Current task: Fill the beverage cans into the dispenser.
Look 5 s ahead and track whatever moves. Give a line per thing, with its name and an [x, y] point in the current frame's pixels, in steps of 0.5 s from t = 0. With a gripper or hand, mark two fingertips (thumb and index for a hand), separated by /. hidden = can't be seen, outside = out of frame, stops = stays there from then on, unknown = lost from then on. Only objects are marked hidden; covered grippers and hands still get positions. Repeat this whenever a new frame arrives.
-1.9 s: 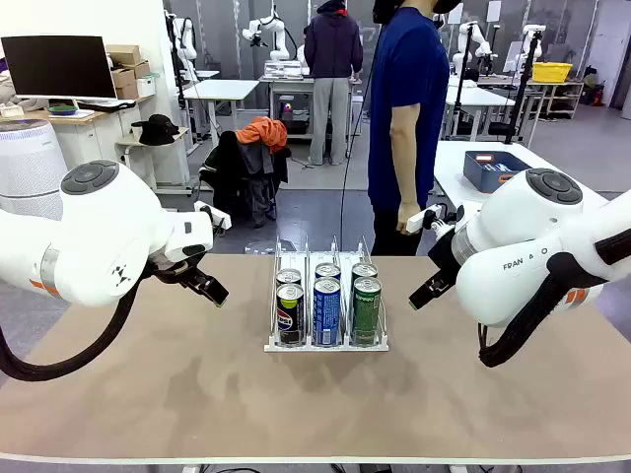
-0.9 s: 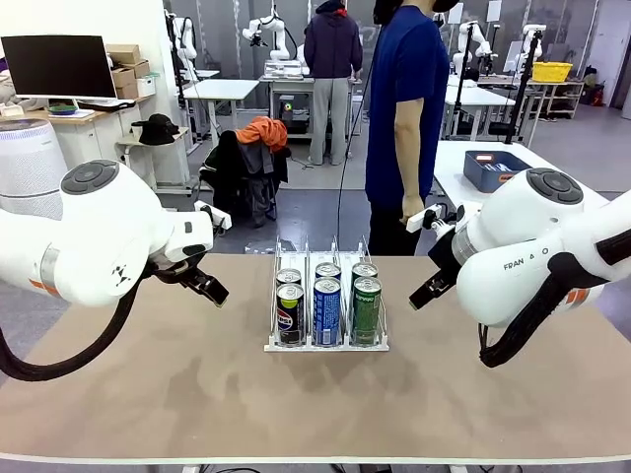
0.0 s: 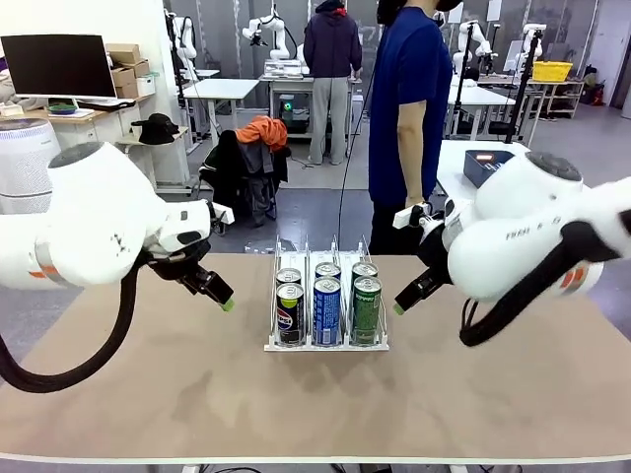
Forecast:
robot's left gripper: [229, 308]/[199, 291] [221, 281]/[207, 263] [191, 262]/[189, 239] [182, 252]/[178, 230] [177, 227]/[181, 207] [138, 150]/[150, 131] [129, 110]/[120, 88] [128, 104]/[117, 82] [127, 104]/[115, 82] [130, 101]/[115, 83] [132, 98]/[116, 82]
robot's right gripper: [424, 295]/[395, 314] [434, 279]/[413, 296] [452, 234]/[440, 251] [465, 213]/[453, 229] [468, 183]/[458, 198] [494, 102]/[490, 113] [522, 30]/[510, 44] [529, 18]/[510, 34] stops

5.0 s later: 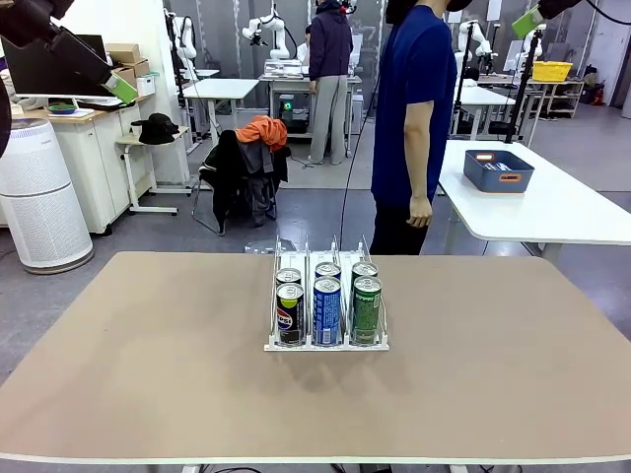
blue-gray plastic bin: [498, 171] [498, 171] [498, 171] [498, 171] [498, 171] [498, 171] [498, 171] [498, 171] [498, 169] [500, 118] [461, 130]
hand on the left: [431, 219]/[426, 227] [431, 219]/[426, 227] [431, 219]/[426, 227] [431, 219]/[426, 227] [431, 219]/[426, 227] [431, 219]/[426, 227] [453, 203]/[451, 212] [510, 163]/[515, 174] [509, 165]/[513, 178] [516, 110]/[520, 124] [456, 116]/[459, 131]
hand on the right: outside outside outside outside outside outside outside [476, 147]/[484, 149] [480, 147]/[490, 148] [476, 99]/[487, 100] [459, 109]/[469, 113]
robot's left gripper: [132, 98]/[116, 82] [138, 100]/[119, 87] [141, 89]/[124, 81] [141, 55]/[123, 47] [141, 47]/[123, 39] stops
robot's right gripper: [531, 21]/[512, 34] [533, 21]/[514, 35] [548, 8]/[530, 21] [555, 16]/[538, 29] [561, 18]/[543, 30] stops

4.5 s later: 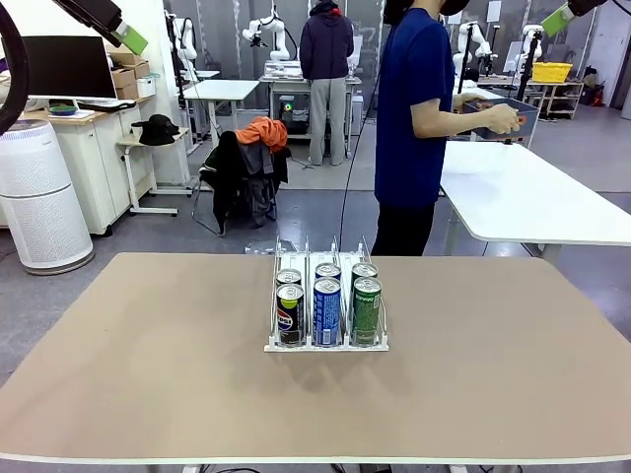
blue-gray plastic bin: [500, 118] [461, 130] [422, 141] [382, 152] [342, 165] [312, 175] [301, 181] [312, 180] stops
green and white beverage can: hidden hidden hidden hidden hidden [302, 173] [295, 175] hidden hidden hidden [319, 169]
hand on the left: [516, 110]/[520, 124] [456, 116]/[459, 131] [397, 122]/[398, 138] [339, 129]/[339, 146] [291, 138]/[286, 154] [252, 149]/[249, 168] [237, 158]/[234, 176] [254, 161]/[247, 175] [265, 159]/[256, 172] stops
hand on the right: [476, 99]/[487, 100] [459, 109]/[469, 113] [442, 120]/[452, 126] [423, 132]/[432, 140] [397, 146]/[402, 163] [371, 154]/[378, 171] [360, 155]/[370, 172] [373, 154]/[382, 172] [368, 146]/[388, 153] [335, 156]/[350, 165] [322, 153]/[338, 166]

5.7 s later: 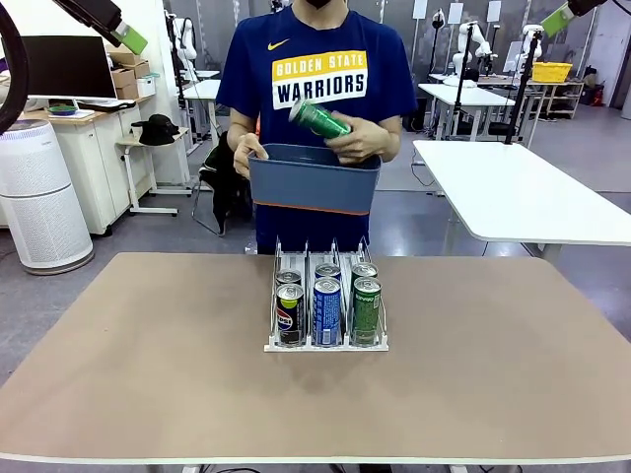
blue-gray plastic bin: [314, 178] [295, 177] [270, 189] [273, 191] [290, 188] [308, 185] [315, 183] stops
green and white beverage can: [322, 121] [392, 81] [451, 103] [455, 113] [456, 109] [458, 106] [460, 104] [461, 104] [461, 103] [465, 102] [469, 103]
hand on the left: [266, 158]/[251, 169] [246, 156]/[230, 167] [224, 164]/[201, 170] [225, 168]/[203, 174] [242, 166]/[223, 174] [258, 164]/[243, 174] [265, 164]/[251, 174] stops
hand on the right: [333, 114]/[326, 143] [393, 93]/[387, 110] [427, 109]/[455, 133] [430, 118]/[459, 142] [432, 114]/[460, 139] [434, 110]/[461, 135] [436, 108]/[462, 134] [437, 108]/[464, 135] [438, 106]/[464, 134] [441, 104]/[467, 132] [445, 105]/[471, 134]
robot's right gripper: [560, 18]/[543, 30] [560, 18]/[543, 30] [560, 18]/[543, 30] [560, 18]/[543, 30] [560, 18]/[543, 30] [560, 18]/[543, 30] [560, 18]/[543, 30] [558, 20]/[540, 31] [530, 47]/[511, 54] [522, 60]/[505, 66] [505, 74]/[491, 80]

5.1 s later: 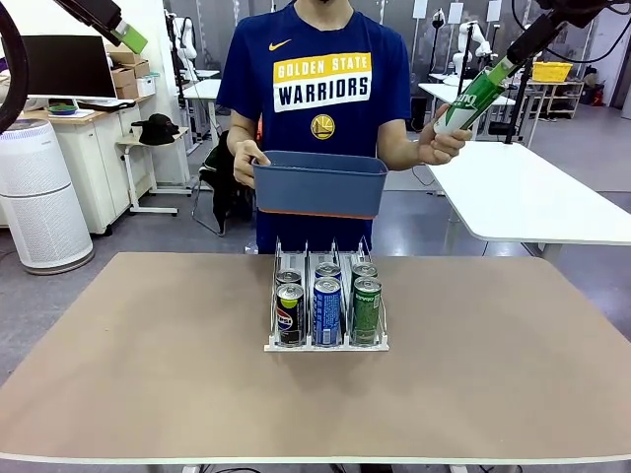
hand on the right: [446, 105]/[471, 134] [448, 104]/[473, 133] [449, 103]/[474, 133] [448, 104]/[474, 133] [447, 105]/[472, 134] [447, 105]/[471, 135] [446, 105]/[471, 135] [446, 105]/[470, 135] [445, 104]/[479, 144] [443, 107]/[488, 155] [430, 127]/[474, 165]
robot's right gripper: [503, 76]/[489, 82] [493, 87]/[481, 93] [485, 93]/[474, 98] [482, 96]/[473, 100] [478, 103]/[472, 106] stops

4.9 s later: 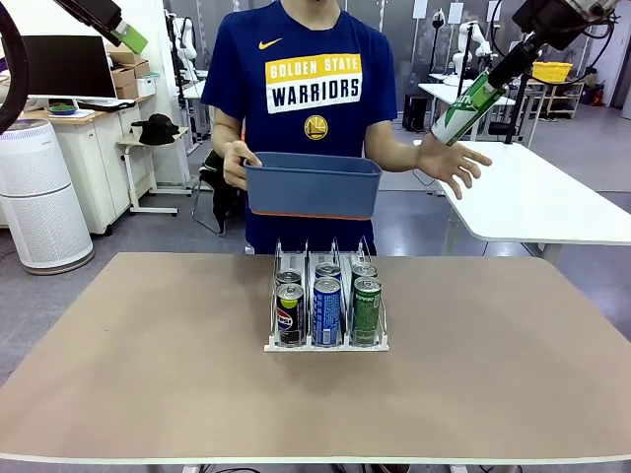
blue-gray plastic bin: [312, 185] [335, 171] [334, 162] stops
green and white beverage can: [467, 108] [479, 124] [481, 164] [474, 201] [471, 226] [470, 248] [441, 273] [415, 288] [411, 302] [404, 309] [393, 301]
hand on the left: [261, 165]/[247, 176] [282, 151]/[271, 165] [271, 138]/[270, 153] [272, 133]/[272, 148] stops
hand on the right: [439, 123]/[492, 163] [395, 141]/[403, 175] [391, 135]/[401, 166] stops
robot's right gripper: [477, 103]/[471, 105] [487, 117]/[479, 119] [497, 150]/[485, 154] [482, 201]/[472, 210] [483, 200]/[473, 208] [480, 228]/[468, 238] [452, 272]/[449, 276] [422, 287]/[407, 302] [422, 296]/[408, 310] [415, 305]/[400, 318] [403, 295]/[388, 307]

